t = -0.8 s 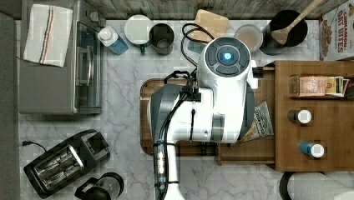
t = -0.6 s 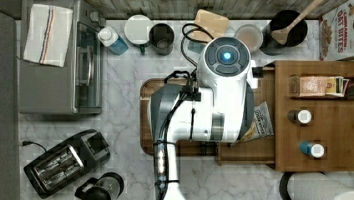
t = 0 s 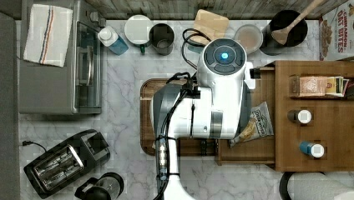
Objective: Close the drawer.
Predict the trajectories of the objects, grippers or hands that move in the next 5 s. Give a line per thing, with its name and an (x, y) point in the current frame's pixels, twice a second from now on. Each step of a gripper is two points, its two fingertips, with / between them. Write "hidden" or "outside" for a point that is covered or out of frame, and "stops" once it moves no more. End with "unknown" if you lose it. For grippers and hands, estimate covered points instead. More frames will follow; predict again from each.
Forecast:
wooden drawer with black handle: (245, 115) (245, 115) (245, 115) (245, 115) (245, 115) (245, 115) (245, 115) (254, 115) (269, 115) (295, 115) (300, 115)
bag of potato chips: (248, 125) (248, 125) (248, 125) (248, 125) (248, 125) (248, 125) (248, 125) (256, 125) (261, 125) hidden hidden
gripper: (212, 96)/(207, 92) (205, 99)/(201, 97) (199, 103)/(194, 101) (198, 107)/(193, 106) (197, 113)/(192, 113) (196, 115)/(192, 115) (199, 117)/(195, 117) (205, 116)/(201, 116) (224, 115)/(220, 116) (252, 116)/(248, 115) (256, 115)/(252, 115)

